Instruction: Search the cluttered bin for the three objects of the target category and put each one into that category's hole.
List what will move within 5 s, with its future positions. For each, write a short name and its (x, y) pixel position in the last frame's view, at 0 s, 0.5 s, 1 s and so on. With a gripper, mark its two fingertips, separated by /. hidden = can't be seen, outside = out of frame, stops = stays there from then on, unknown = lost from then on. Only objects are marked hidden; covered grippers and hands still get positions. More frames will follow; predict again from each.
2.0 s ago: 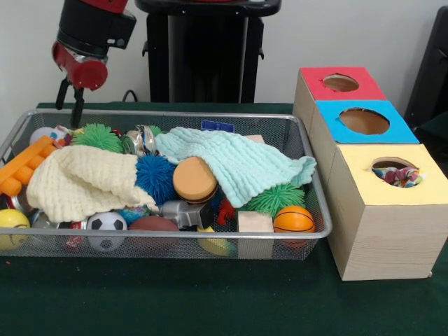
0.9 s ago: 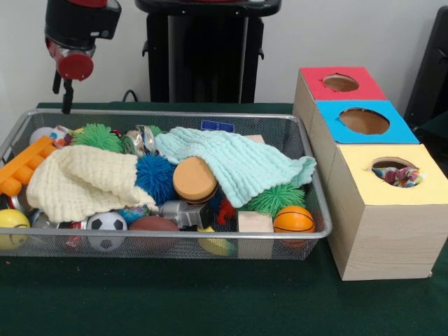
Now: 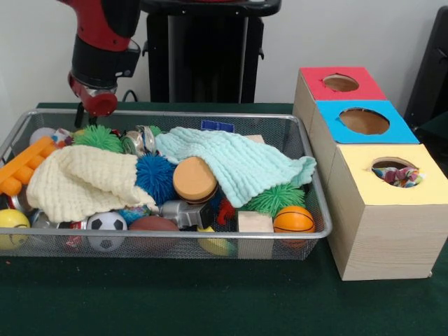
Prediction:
crumpled polka-dot paper: (62, 141) (60, 141) (59, 143) hidden hidden hidden hidden (53, 135) (49, 134) (59, 140) (73, 124)
white baseball: (45, 142) (45, 141) (45, 142) (45, 143) (44, 144) (42, 145) (39, 141) (31, 143) (31, 162) (46, 145) (46, 144)
orange plastic toy block: (26, 166) (26, 166) (25, 167) (26, 169) (26, 170) (26, 170) (26, 169) (26, 170) (27, 175) (30, 180) (30, 177)
gripper: (85, 142)/(76, 129) (80, 140)/(70, 127) (75, 139)/(65, 126) (69, 152)/(59, 139) (70, 163)/(60, 151) (63, 160)/(60, 157) (59, 151)/(59, 150) (41, 118)/(41, 118) (28, 121)/(28, 121) (61, 136)/(61, 136) (97, 114)/(97, 114)

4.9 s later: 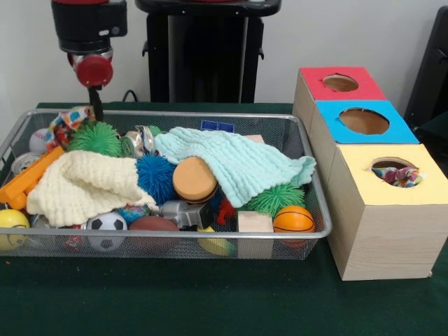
crumpled polka-dot paper: (69, 128) (89, 108) (123, 96) (146, 85) (174, 90) (209, 103) (256, 101) (294, 111) (282, 137) (272, 149) (272, 149)
gripper: (93, 118)/(93, 118) (105, 93)/(105, 93) (117, 76)/(117, 76) (133, 47)/(133, 47) (165, 56)/(165, 56) (201, 69)/(201, 69) (251, 67)/(251, 67) (291, 53)/(291, 53) (325, 51)/(325, 51) (333, 59)/(333, 59) (284, 68)/(263, 57)

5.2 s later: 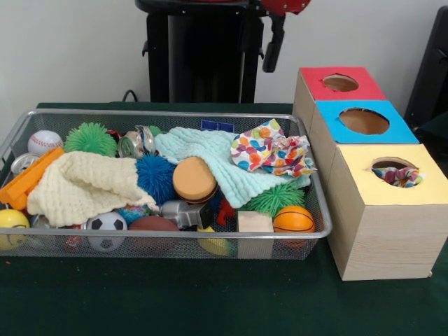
crumpled polka-dot paper: (272, 149) (272, 149) (272, 149) (272, 149) (272, 149) (272, 149) (272, 149) (272, 150) (271, 153) (266, 155) (262, 149)
gripper: (268, 68)/(248, 55) (242, 79)/(223, 67) (254, 106)/(235, 94) (272, 119)/(252, 107) (250, 137)/(233, 124) (230, 148)/(216, 135) (275, 139)/(259, 126) (288, 142)/(272, 129) (272, 171)/(257, 158) (265, 177)/(252, 164) (252, 168)/(252, 168)

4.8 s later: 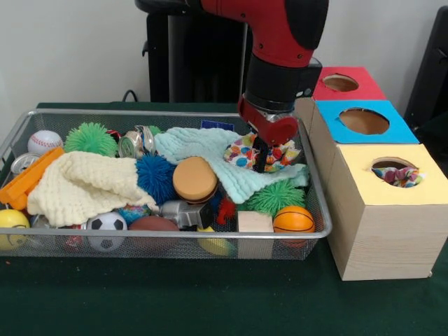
crumpled polka-dot paper: (262, 153) (262, 144) (262, 122) (269, 107) (291, 95) (331, 72) (377, 62) (416, 73) (443, 94) (444, 110) (439, 115)
gripper: (252, 169)/(252, 168) (253, 164)/(253, 164) (252, 133)/(252, 133) (256, 125)/(256, 125) (271, 119)/(271, 119) (314, 94)/(314, 94) (358, 87)/(358, 87) (397, 96)/(397, 96) (430, 117)/(430, 117) (437, 131)/(437, 131) (425, 136)/(425, 136)

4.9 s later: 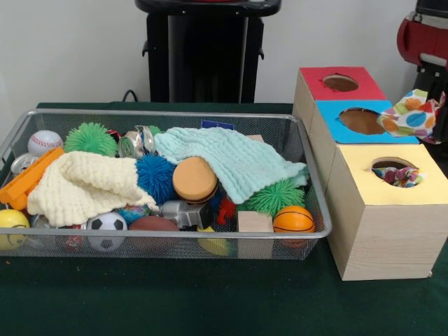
crumpled polka-dot paper: (438, 115) (441, 116) (434, 131) (418, 142) (402, 148) (394, 154) (390, 160) (386, 162) (382, 164) (377, 165) (374, 165)
gripper: (426, 135)/(426, 135) (427, 136)/(427, 136) (422, 149)/(422, 149) (409, 161)/(409, 161) (389, 164)/(389, 164) (382, 170)/(382, 170) (374, 175)/(374, 175) (373, 176)/(373, 176) (365, 179)/(365, 179) (361, 178)/(361, 178) (355, 174)/(355, 174)

